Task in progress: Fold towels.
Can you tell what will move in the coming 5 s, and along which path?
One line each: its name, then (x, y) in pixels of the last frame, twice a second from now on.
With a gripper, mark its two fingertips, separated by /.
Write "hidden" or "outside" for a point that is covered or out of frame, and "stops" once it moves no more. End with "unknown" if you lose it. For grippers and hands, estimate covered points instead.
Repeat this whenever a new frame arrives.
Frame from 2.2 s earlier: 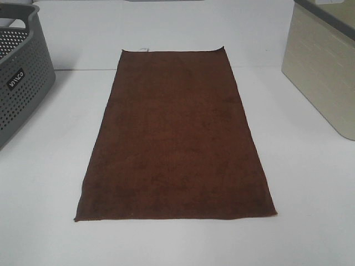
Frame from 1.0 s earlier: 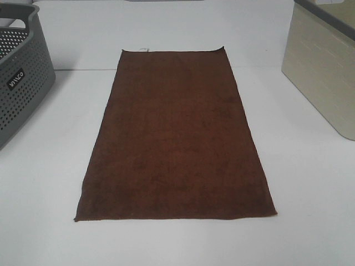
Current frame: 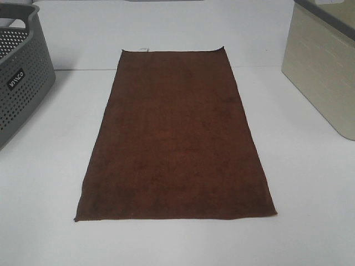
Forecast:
brown towel: (175, 140) (175, 140) (175, 140) (175, 140) (175, 140) (175, 140) (175, 140) (175, 140) (175, 140) (175, 140) (173, 153)
left gripper: outside outside outside outside outside (46, 168)/(12, 185) (74, 191)/(44, 207) (89, 187)/(63, 202) (109, 183)/(88, 195) (104, 190)/(99, 194) (86, 209)/(84, 213)
right gripper: outside outside outside outside outside (295, 179)/(347, 193) (264, 184)/(307, 199) (251, 179)/(290, 194) (233, 180)/(265, 190) (244, 187)/(252, 192) (257, 202)/(260, 206)

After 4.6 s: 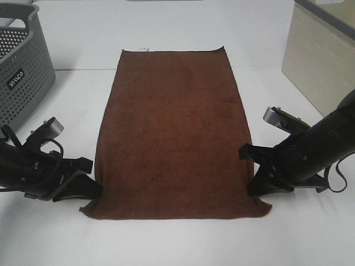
brown towel: (175, 140) (172, 157) (171, 170) (169, 157) (166, 130) (167, 115) (169, 106) stops
left gripper: (102, 191)/(100, 194) (82, 213)/(80, 217) (73, 234)/(70, 239) (71, 199)/(68, 204) (80, 122)/(78, 127) (95, 80)/(92, 85) (110, 66)/(107, 70) (120, 68)/(110, 71) (125, 70)/(102, 74) (122, 78)/(91, 84) (110, 98)/(77, 105)
right gripper: (248, 189)/(251, 192) (259, 206)/(262, 210) (268, 230)/(271, 235) (261, 194)/(264, 199) (240, 114)/(243, 118) (227, 68)/(230, 72) (222, 57)/(225, 60) (215, 67)/(229, 72) (210, 75)/(239, 82) (212, 86)/(245, 94) (215, 95)/(249, 105)

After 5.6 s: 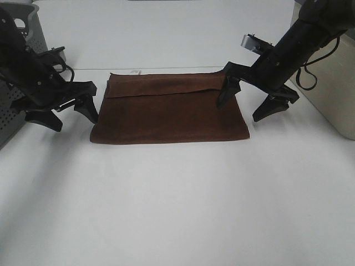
brown towel: (169, 108) (169, 108) (169, 108) (167, 113) (164, 140) (162, 128) (162, 119) stops
left gripper: (97, 121)/(60, 130) (107, 122)/(76, 130) (115, 125)/(95, 130) (104, 137)/(99, 138) (79, 163)/(75, 165) (81, 138)/(77, 139) (88, 111)/(84, 113) (100, 106)/(84, 111) (108, 108)/(77, 116) (112, 113)/(83, 121) (107, 119)/(94, 122)
right gripper: (219, 106)/(255, 119) (216, 112)/(249, 122) (219, 121)/(242, 123) (228, 132)/(233, 131) (243, 165)/(248, 165) (239, 135)/(244, 136) (231, 115)/(236, 115) (222, 111)/(237, 115) (215, 114)/(242, 122) stops

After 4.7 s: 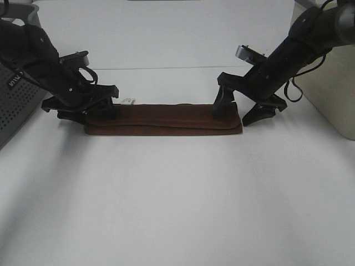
brown towel: (163, 120) (163, 120) (149, 114) (131, 107) (156, 115) (160, 117) stops
left gripper: (114, 115)/(87, 122) (106, 119)/(96, 121) (100, 97)/(94, 99) (98, 68)/(93, 70) (172, 84)/(166, 85) (185, 66)/(157, 71) (115, 54)/(87, 59) (107, 60)/(78, 65) (95, 62)/(64, 63) outside outside
right gripper: (214, 115)/(243, 124) (214, 115)/(243, 124) (213, 111)/(244, 122) (213, 105)/(245, 117) (221, 71)/(255, 83) (214, 68)/(247, 83) (158, 66)/(183, 93) (160, 90)/(181, 114) (183, 80)/(208, 101) outside outside

